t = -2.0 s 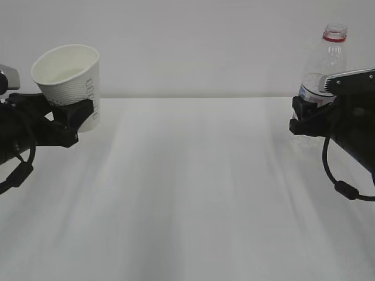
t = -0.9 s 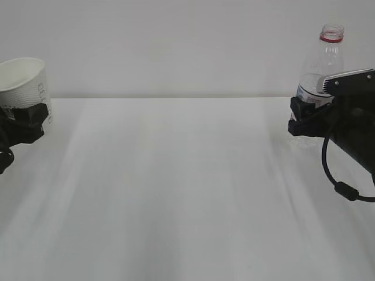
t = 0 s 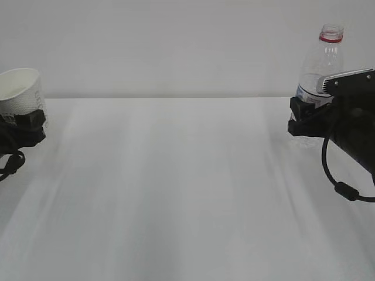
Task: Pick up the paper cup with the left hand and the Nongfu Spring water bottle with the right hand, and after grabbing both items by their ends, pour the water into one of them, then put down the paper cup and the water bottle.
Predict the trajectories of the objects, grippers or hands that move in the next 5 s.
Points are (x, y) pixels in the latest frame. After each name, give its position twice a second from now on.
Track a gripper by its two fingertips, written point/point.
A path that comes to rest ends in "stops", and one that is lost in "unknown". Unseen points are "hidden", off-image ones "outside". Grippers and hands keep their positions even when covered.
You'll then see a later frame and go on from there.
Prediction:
white paper cup: (21, 102) (38, 99) (48, 108) (48, 110) stops
clear water bottle with red label: (317, 90) (316, 90) (315, 90) (313, 90) (312, 90) (312, 90) (309, 91) (308, 88) (307, 95) (296, 92) (290, 93)
robot's left gripper: (14, 116)/(39, 114) (32, 112)/(55, 111) (41, 121)/(62, 120) (39, 122)/(65, 121) (36, 134)/(66, 133) (18, 132)/(50, 130) outside/(16, 107) outside/(12, 104) outside/(15, 106) stops
robot's right gripper: (296, 104)/(322, 98) (295, 104)/(321, 98) (294, 105)/(320, 98) (292, 105)/(318, 99) (292, 105)/(317, 99) (291, 105)/(317, 99) (288, 106)/(313, 99) (288, 102)/(313, 95) (287, 110)/(311, 104) (277, 104)/(300, 99) (272, 105)/(294, 100)

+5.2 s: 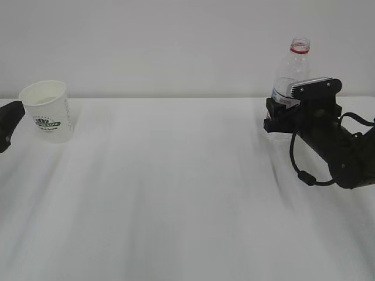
robot's left gripper: outside/(17, 106) outside/(17, 106) outside/(16, 106) outside/(16, 106) outside/(6, 95) outside outside outside outside outside outside
robot's right gripper: (272, 104)/(295, 99) (270, 103)/(300, 97) (275, 102)/(307, 96) (286, 100)/(320, 94) (297, 94)/(332, 87) (307, 75)/(344, 68) (317, 61)/(355, 54) (334, 38)/(374, 32) (349, 32)/outside (370, 28)/outside outside

